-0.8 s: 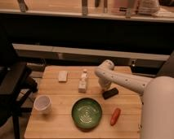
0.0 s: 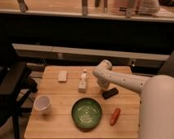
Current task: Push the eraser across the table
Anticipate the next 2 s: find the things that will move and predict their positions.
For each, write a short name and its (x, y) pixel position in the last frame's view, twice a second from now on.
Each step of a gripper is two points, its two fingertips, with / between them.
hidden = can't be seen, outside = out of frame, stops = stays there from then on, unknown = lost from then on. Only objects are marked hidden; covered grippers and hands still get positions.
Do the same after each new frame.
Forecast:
robot's right gripper: (104, 91)/(103, 90) (103, 91)/(102, 90) (102, 90)/(101, 90) (100, 90)/(99, 90) (100, 90)/(99, 90)

